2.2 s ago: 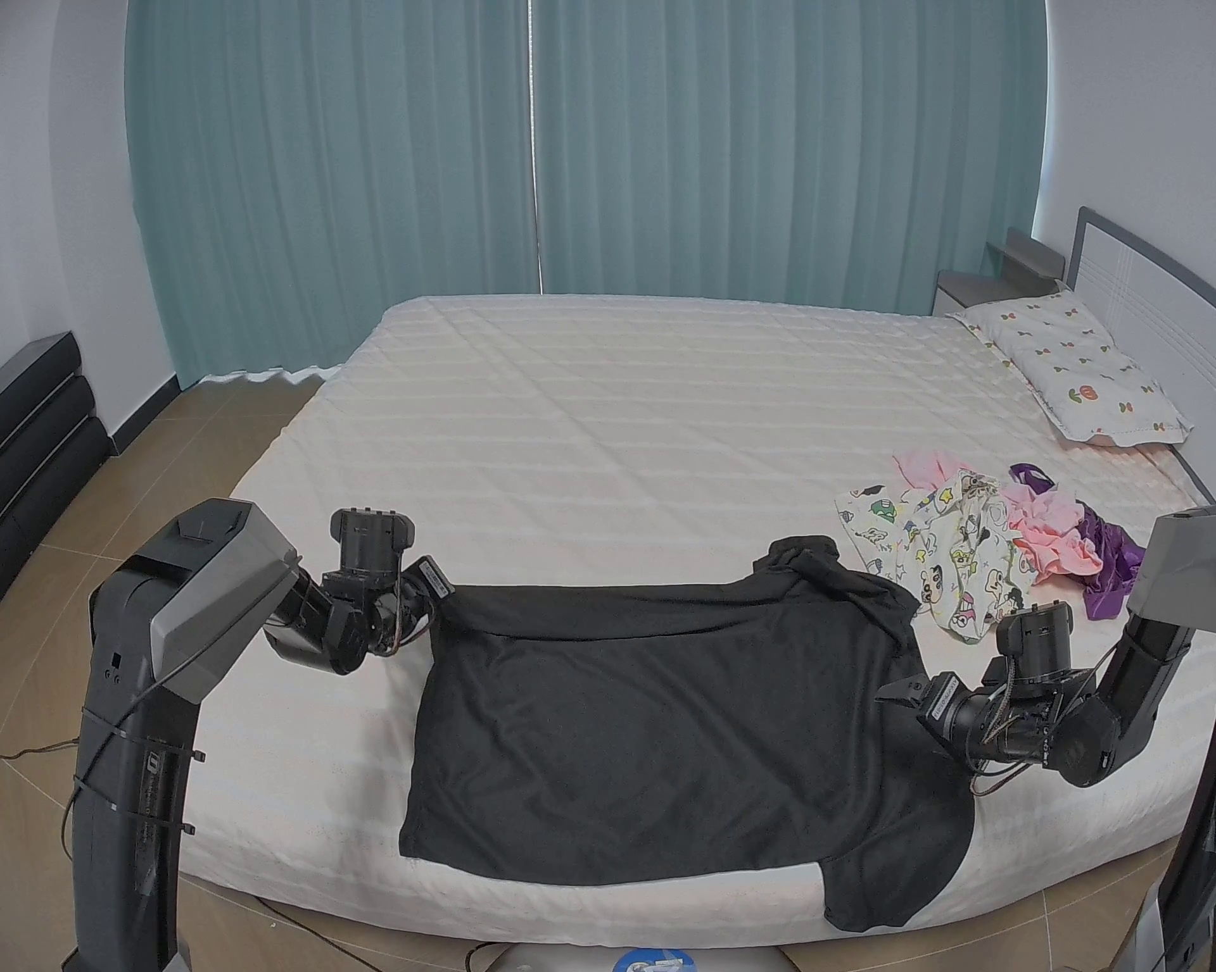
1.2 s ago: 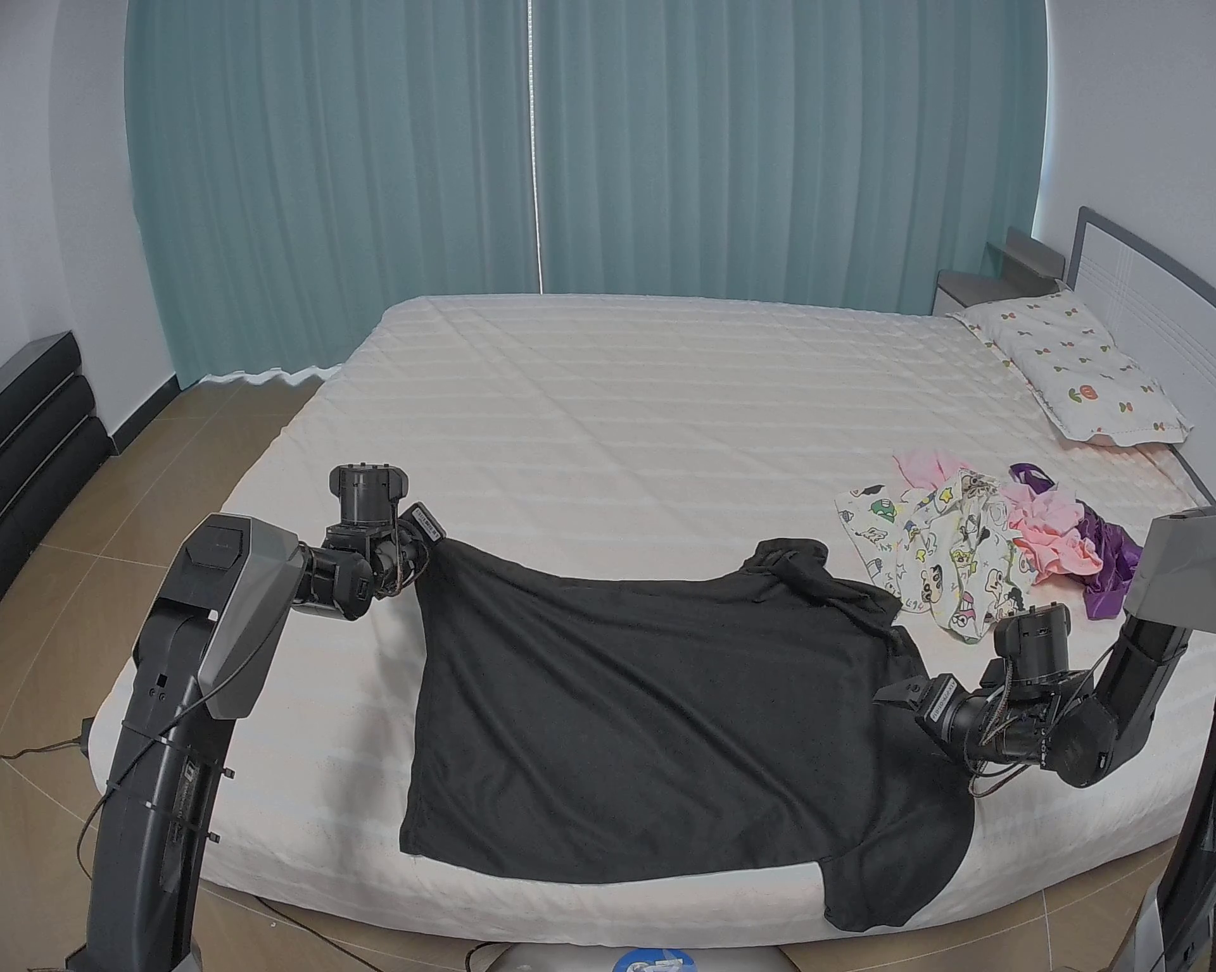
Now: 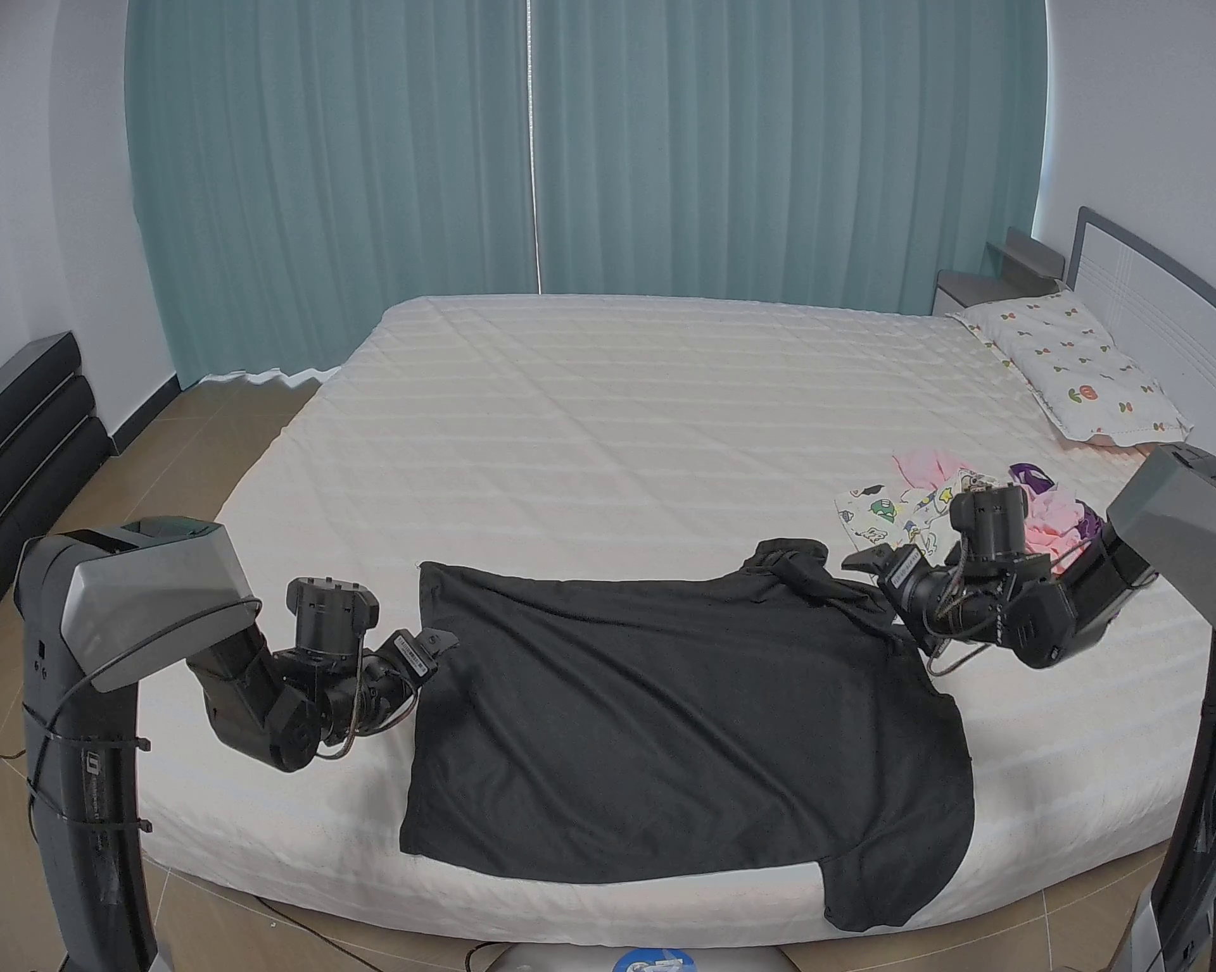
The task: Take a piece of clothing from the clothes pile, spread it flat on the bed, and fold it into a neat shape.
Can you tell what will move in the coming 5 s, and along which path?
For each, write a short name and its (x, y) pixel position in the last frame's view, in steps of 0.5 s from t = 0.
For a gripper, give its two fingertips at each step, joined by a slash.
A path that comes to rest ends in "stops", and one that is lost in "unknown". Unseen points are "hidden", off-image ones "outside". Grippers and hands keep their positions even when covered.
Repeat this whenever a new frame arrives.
robot's left gripper: (404, 697)/(457, 644) (421, 710)/(469, 648) stops
robot's right gripper: (845, 551)/(889, 614) (817, 532)/(865, 588) (818, 541)/(873, 581) (811, 548)/(862, 582) (857, 540)/(860, 543) (824, 528)/(872, 569) (832, 567)/(845, 577) (853, 524)/(858, 530) (804, 525)/(854, 573) (789, 531)/(835, 589) (791, 547)/(826, 599)

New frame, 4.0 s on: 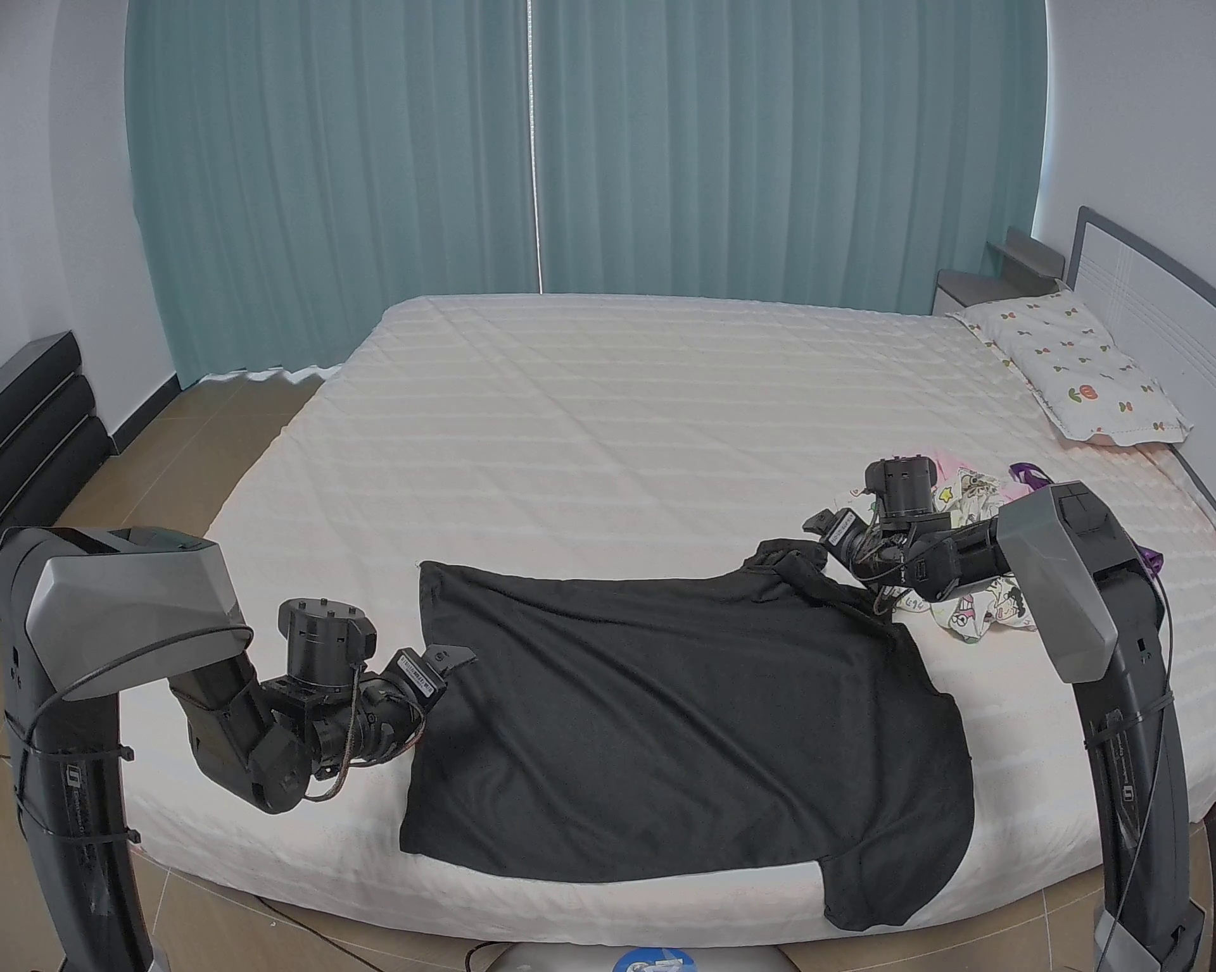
black T-shirt: (688, 727) (688, 727) (688, 727) (689, 725) (694, 716) (693, 718) (693, 718) (692, 693) (692, 678) stops
robot's left gripper: (423, 717)/(472, 656) (423, 717)/(472, 656) (423, 718)/(472, 657) (424, 718)/(472, 657) (423, 717)/(472, 657) (423, 717)/(472, 656) (421, 720)/(469, 659) (415, 721)/(465, 660) (403, 787)/(471, 745) (405, 788)/(476, 763) (407, 796)/(412, 794)
robot's right gripper: (804, 525)/(854, 573) (789, 531)/(835, 589) (791, 547)/(826, 599) (818, 543)/(820, 546) (845, 498)/(847, 501) (828, 462)/(868, 513) (845, 514)/(891, 564) (872, 607)/(921, 660) (890, 638)/(933, 696) (891, 645)/(934, 703) (895, 652)/(940, 709)

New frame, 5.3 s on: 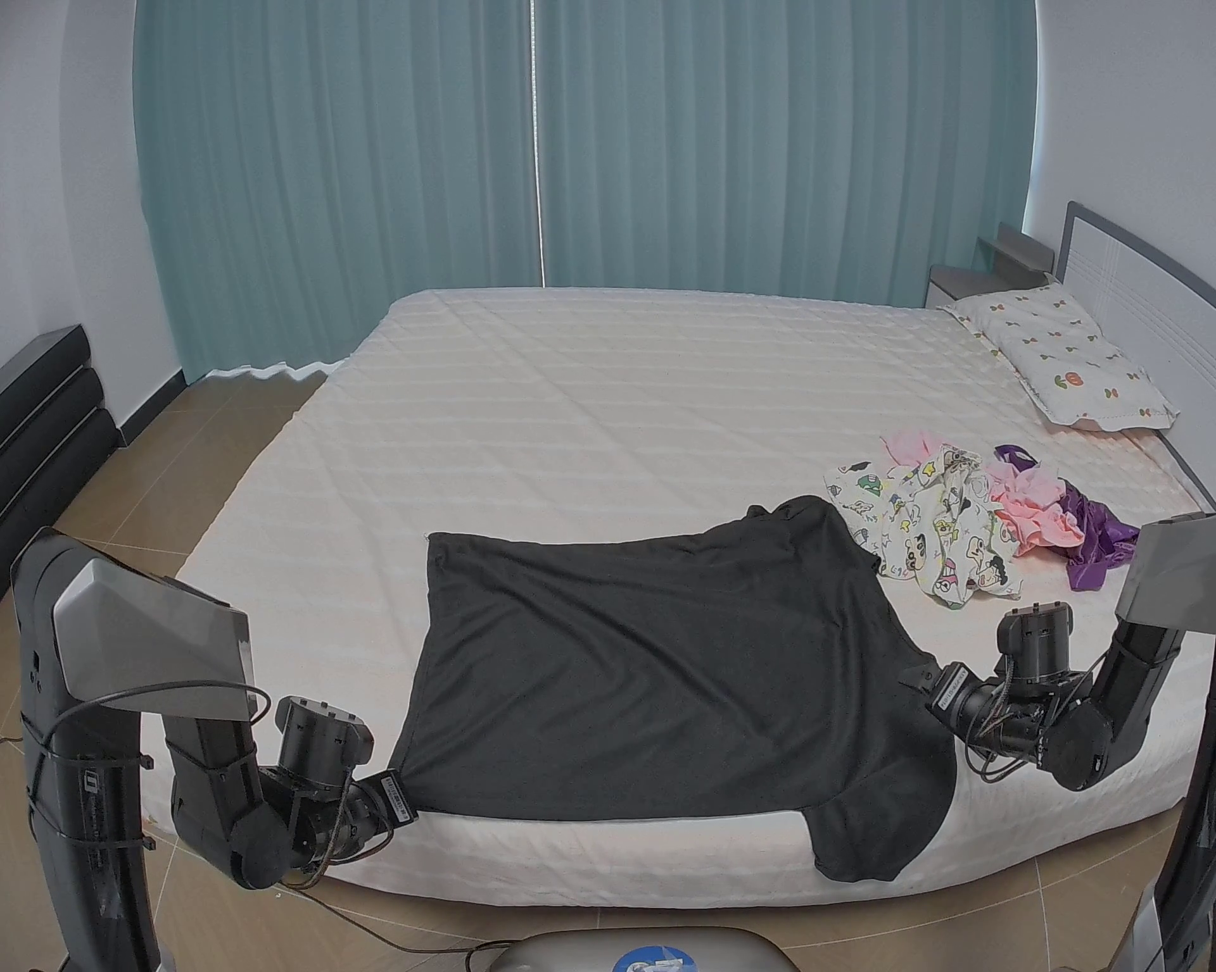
black T-shirt: (684, 678) (680, 680) (679, 680) (678, 680) (680, 686) (680, 691) (680, 691) (684, 712) (693, 726) (703, 740) (707, 743)
robot's left gripper: (387, 799)/(391, 797) (375, 794)/(379, 792) (377, 791)/(381, 789) (377, 792)/(381, 791) (377, 801)/(381, 800) (364, 814)/(391, 804) (350, 793)/(419, 758) (353, 782)/(419, 743) (354, 777)/(418, 735) (355, 780)/(416, 735) (362, 784)/(420, 733)
robot's right gripper: (906, 680)/(959, 725) (909, 743)/(968, 770) (897, 758)/(952, 782) (937, 790)/(940, 791) (959, 810)/(963, 811) (950, 799)/(975, 803) (924, 729)/(978, 767) (912, 701)/(962, 745) (910, 703)/(960, 747) (896, 667)/(947, 712) (875, 559)/(927, 611)

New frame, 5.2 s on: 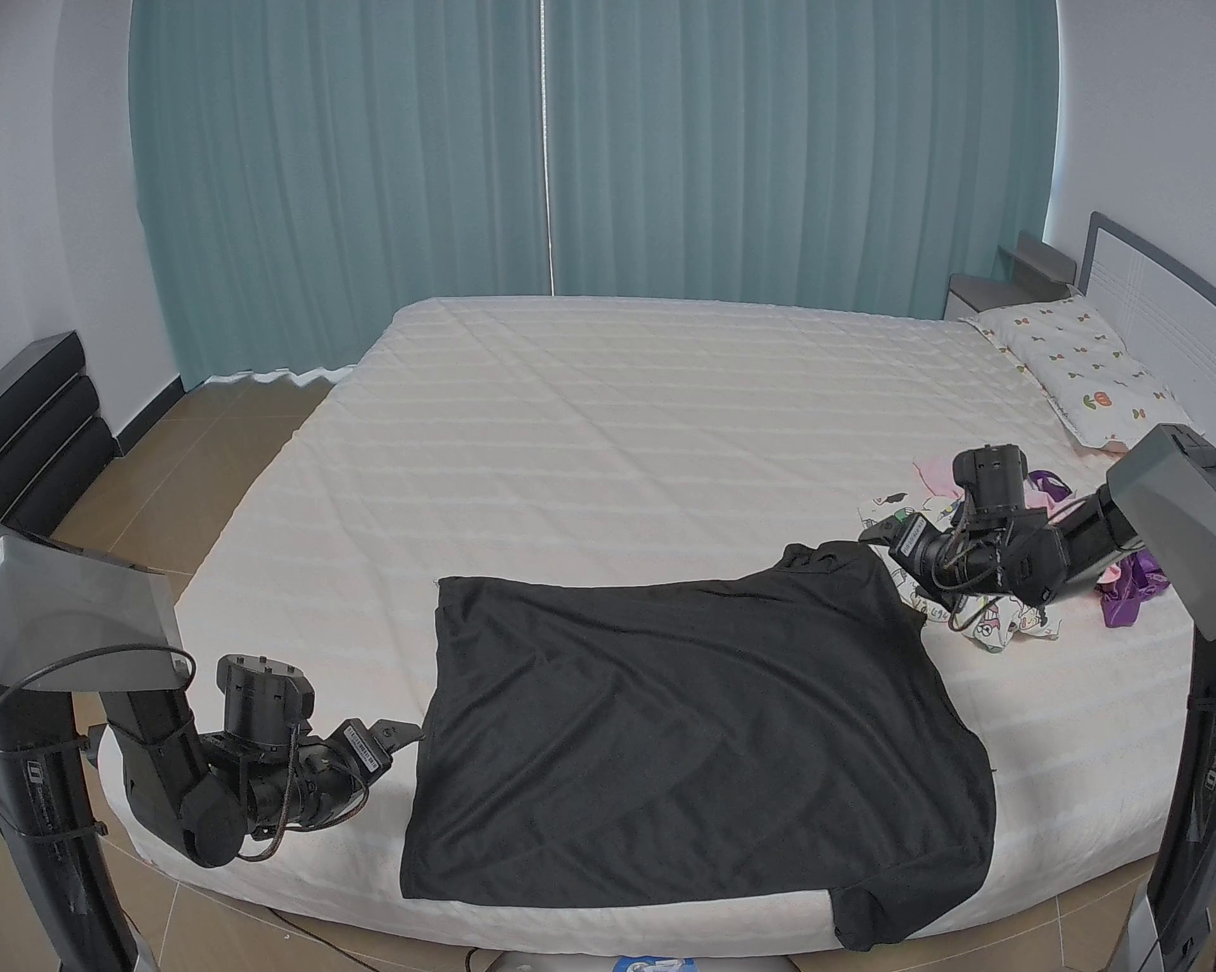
robot's right gripper: (862, 528)/(916, 578) (829, 523)/(883, 569) (799, 534)/(846, 585) (824, 579)/(834, 590) (845, 567)/(867, 590) (853, 542)/(905, 585) (848, 536)/(901, 573) (876, 568)/(880, 570) (889, 620)/(893, 621) (881, 619)/(929, 637) (851, 541)/(908, 573)

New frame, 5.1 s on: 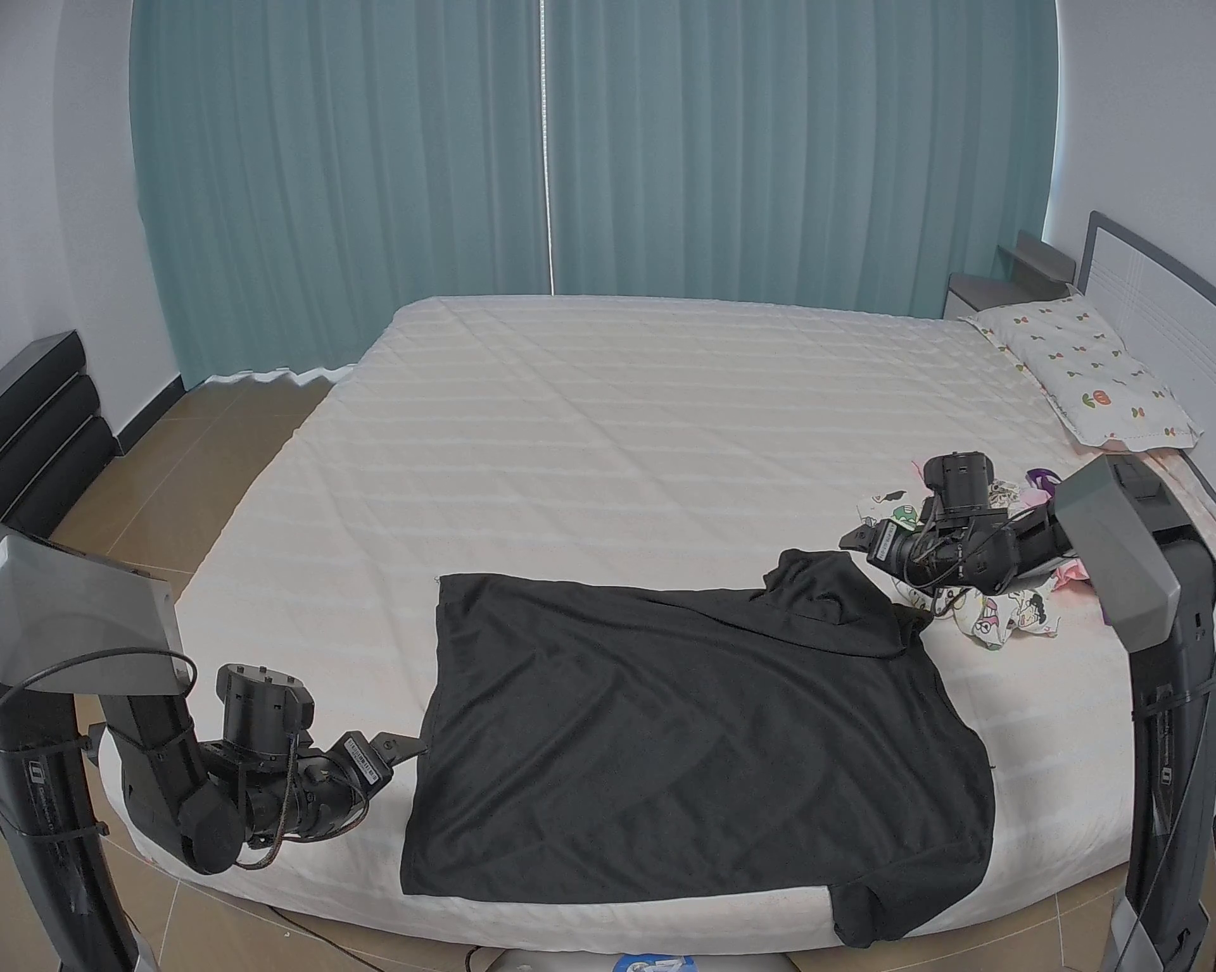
black T-shirt: (707, 746) (708, 744) (710, 741) (711, 740) (711, 740) (711, 740) (712, 732) (709, 718) stops
robot's left gripper: (367, 798)/(423, 746) (367, 798)/(423, 746) (370, 727)/(419, 667) (395, 603)/(443, 542) (425, 610)/(476, 562) (447, 622)/(497, 579) (446, 596)/(449, 593) (430, 584)/(433, 581) (408, 608)/(457, 559) (377, 637)/(427, 584) (369, 734)/(424, 679)
robot's right gripper: (840, 540)/(898, 572) (855, 566)/(859, 569) (887, 552)/(890, 554) (878, 547)/(881, 550) (872, 549)/(875, 551) (872, 551)/(875, 553) (875, 515)/(878, 518) (873, 463)/(876, 465) (847, 483)/(895, 523) (882, 545)/(931, 592) (918, 620)/(960, 678)

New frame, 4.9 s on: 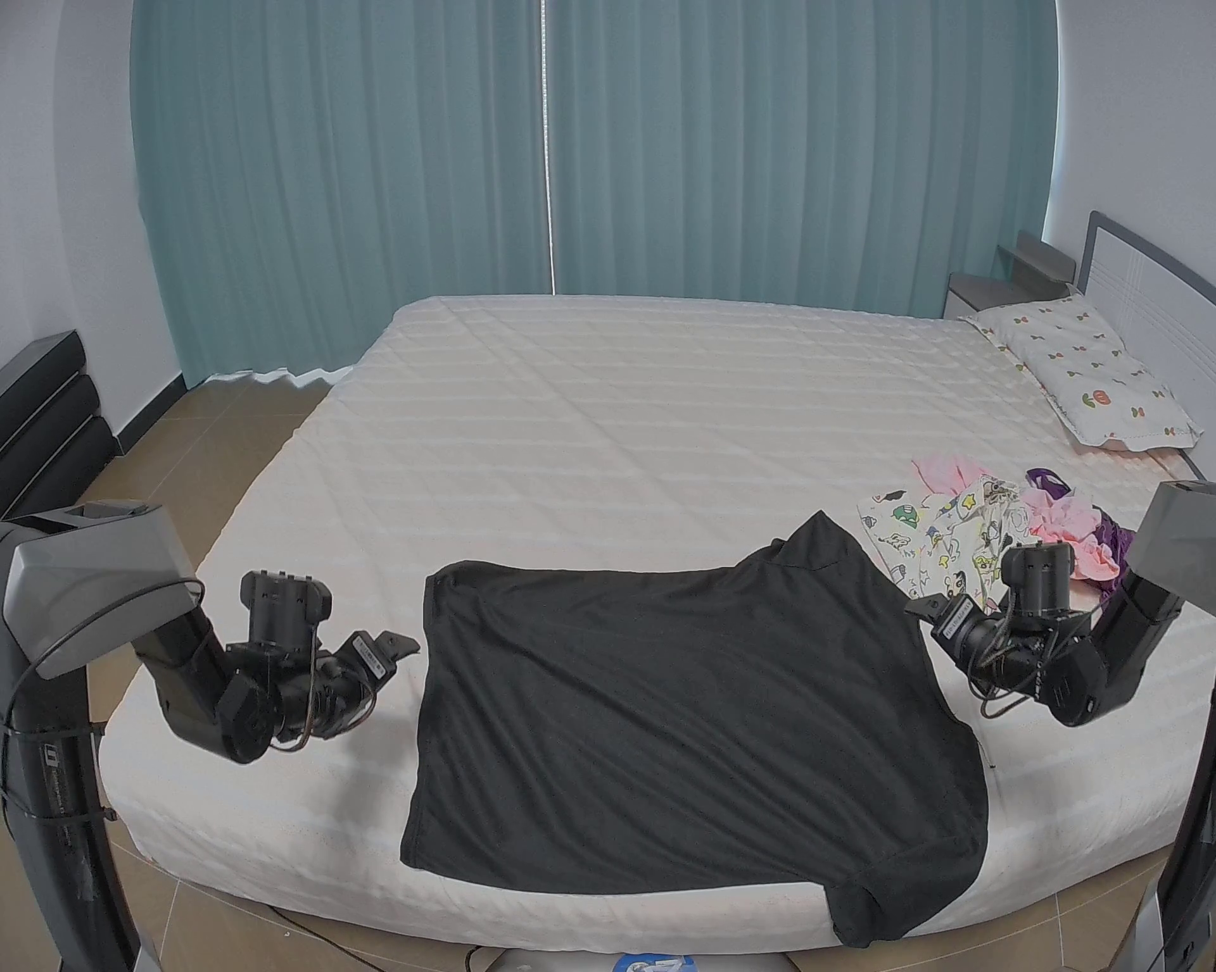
black T-shirt: (705, 725) (704, 704) (703, 687) stops
robot's left gripper: (364, 713)/(418, 658) (387, 788)/(449, 737) (396, 794)/(468, 758) (399, 811)/(475, 778) (409, 809)/(487, 779) (433, 805)/(454, 798) (425, 775)/(429, 773) (426, 732)/(429, 728) (421, 750)/(424, 746) (419, 736)/(421, 733) (419, 735)/(422, 731)
robot's right gripper: (915, 610)/(960, 664) (916, 654)/(952, 715) (915, 668)/(952, 727) (913, 675)/(951, 734) (914, 669)/(951, 728) (915, 670)/(951, 728) (933, 686)/(974, 736) (928, 704)/(977, 746) (939, 707)/(988, 746) (946, 727)/(998, 761) (942, 724)/(974, 745)

